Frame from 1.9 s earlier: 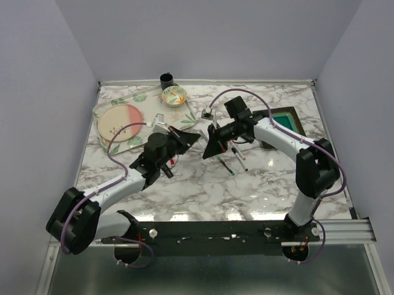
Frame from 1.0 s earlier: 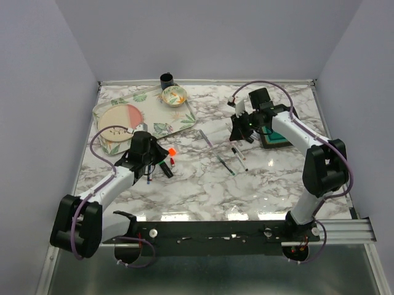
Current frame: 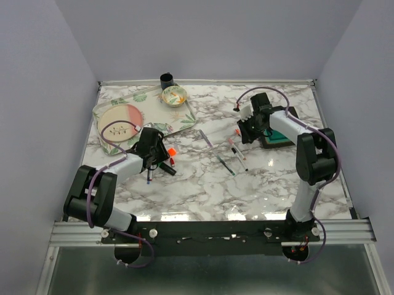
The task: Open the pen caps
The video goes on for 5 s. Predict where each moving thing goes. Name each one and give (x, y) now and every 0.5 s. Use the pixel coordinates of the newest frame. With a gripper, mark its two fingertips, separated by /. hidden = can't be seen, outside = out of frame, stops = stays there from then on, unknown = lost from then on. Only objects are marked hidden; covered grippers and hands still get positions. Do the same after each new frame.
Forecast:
thin green pen: (226, 165) (226, 165) (226, 165) (226, 165) (226, 167) (222, 170) (217, 168) (218, 166) (222, 162) (229, 154) (239, 148)
robot's left gripper: (164, 157)/(169, 154) (161, 152)/(170, 148) (154, 150)/(166, 145) (150, 155)/(164, 148) (148, 157)/(162, 149) (168, 162)/(177, 155) (192, 161)/(199, 155) (208, 151)/(210, 150) (179, 129)/(179, 129) (164, 138)/(164, 138) (163, 155)/(163, 155)
robot's right gripper: (243, 142)/(245, 141) (245, 144)/(248, 142) (235, 141)/(238, 136) (218, 163)/(221, 157) (223, 166)/(224, 163) (220, 171)/(220, 171) (215, 168)/(215, 168) (215, 164)/(215, 164) (214, 165)/(214, 165) (228, 154)/(228, 154) (238, 146)/(238, 146)

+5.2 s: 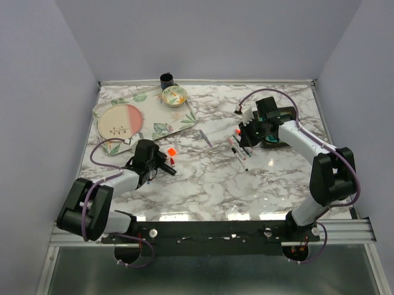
thin green pen: (242, 146) (246, 145) (251, 146) (253, 149) (257, 147) hidden (257, 147) stops
white marker with black ends: (239, 159) (239, 159) (239, 159) (239, 159) (239, 159) (239, 159) (235, 162) (224, 170) (216, 174) (214, 173) (218, 172)
small black pen cap: (234, 150) (234, 150) (234, 150) (234, 150) (234, 150) hidden (222, 159) (213, 164) (205, 167) (204, 167) (209, 165)
robot's left gripper: (163, 156)/(165, 154) (163, 155)/(167, 151) (157, 148)/(167, 141) (159, 147)/(170, 141) (164, 156)/(175, 151) (165, 156)/(176, 152) (164, 156)/(175, 152) (173, 167)/(180, 160) (194, 167)/(201, 161) (205, 161)/(205, 161) (213, 158)/(213, 158)
robot's right gripper: (241, 145)/(241, 145) (244, 143)/(244, 143) (250, 145)/(250, 145) (250, 148)/(254, 145) (240, 151)/(244, 147) (240, 165)/(243, 160) (241, 165)/(242, 164) (229, 174)/(229, 174) (218, 177)/(218, 177) (217, 177)/(217, 177) (216, 178)/(216, 174)

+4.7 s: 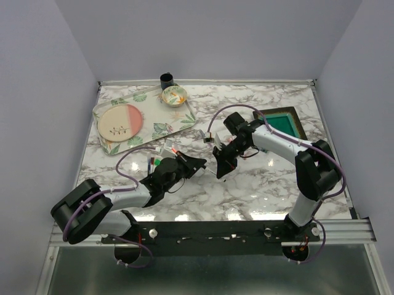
white marker with black ends: (214, 173) (222, 171) (223, 170) (239, 154) (252, 146) (254, 150) (252, 154) stops
small black pen cap: (204, 167) (212, 164) (168, 147) hidden hidden (163, 160) (163, 160) hidden hidden hidden hidden
robot's left gripper: (206, 160)/(206, 160) (214, 157)/(214, 157) (167, 140)/(167, 140) (160, 153)/(160, 153) (161, 154)/(164, 151) (158, 150)/(166, 144) (157, 146)/(168, 141) (161, 156)/(172, 151) (162, 157)/(173, 152) stops
robot's right gripper: (217, 177)/(217, 176) (216, 176)/(216, 176) (215, 175)/(215, 174) (232, 155)/(232, 154) (245, 147)/(246, 147) (249, 151)/(251, 150) (247, 147)/(251, 144) (235, 153)/(238, 150) (238, 155)/(240, 152) (239, 155)/(242, 152) (240, 153)/(240, 153)

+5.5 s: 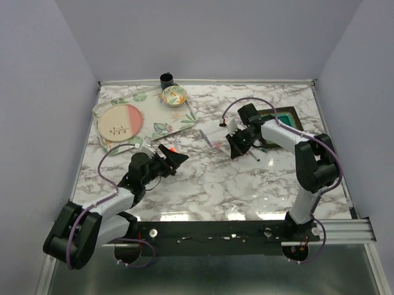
white marker with pink ends: (226, 152) (219, 156) (218, 159) (217, 160) (224, 159) (224, 158) (234, 152) (244, 147) (249, 147) (252, 149) (252, 150)
small pink pen cap: (218, 146) (210, 149) (208, 152) (208, 153) hidden hidden hidden hidden hidden hidden (169, 157)
robot's left gripper: (181, 163)/(188, 156) (202, 154)/(207, 148) (205, 152)/(209, 146) (210, 150)/(211, 149) (214, 148)/(214, 148) (209, 142)/(209, 142) (171, 133)/(171, 133) (169, 152)/(169, 152) (166, 155)/(169, 154) (165, 152)/(170, 149) (157, 146)/(168, 141)
robot's right gripper: (232, 157)/(232, 157) (224, 161)/(224, 161) (223, 163)/(223, 163) (222, 164)/(222, 164) (220, 166)/(222, 162) (213, 161)/(213, 161) (220, 165)/(221, 164) (242, 148)/(243, 148) (247, 147)/(249, 146) (249, 150)/(252, 148) (249, 147)/(254, 143)

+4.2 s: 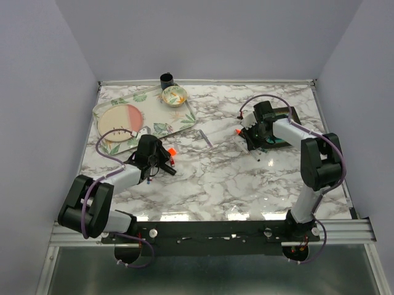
purple pen: (206, 138) (206, 138) (206, 138) (206, 138) (206, 138) (206, 139) (211, 146) (230, 136) (234, 131) stops
robot's left gripper: (166, 155)/(169, 153) (163, 147)/(170, 144) (151, 150)/(165, 144) (148, 155)/(163, 148) (144, 157)/(159, 151) (143, 157)/(157, 150) (156, 156)/(169, 152) (194, 157)/(204, 157) (229, 142)/(239, 142) (230, 139)/(238, 138) (237, 140)/(237, 140)
robot's right gripper: (249, 149)/(251, 147) (249, 150)/(253, 147) (247, 144)/(252, 139) (227, 144)/(232, 138) (203, 137)/(209, 131) (204, 141)/(208, 138) (212, 147)/(212, 147) (225, 138)/(225, 138) (234, 132)/(234, 132) stops

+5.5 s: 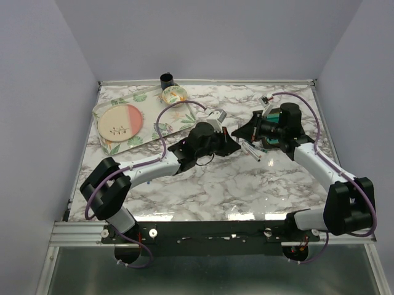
purple pen: (238, 133) (255, 135) (259, 131) (252, 139) (254, 146) stops
robot's left gripper: (240, 146)/(240, 146) (235, 181)/(235, 181) (214, 167)/(214, 167) (181, 159)/(181, 159) (176, 160)/(176, 160) (175, 154)/(175, 154) (177, 153)/(177, 153) (177, 154)/(182, 154) (167, 151)/(182, 150) (162, 164)/(172, 158) (158, 169)/(166, 162)
robot's right gripper: (233, 133)/(233, 133) (262, 122)/(262, 122) (255, 123)/(255, 123) (248, 137)/(248, 137) (252, 144)/(254, 143) (251, 145)/(254, 143) (247, 136)/(251, 132) (245, 136)/(250, 133) (244, 136)/(249, 132) stops

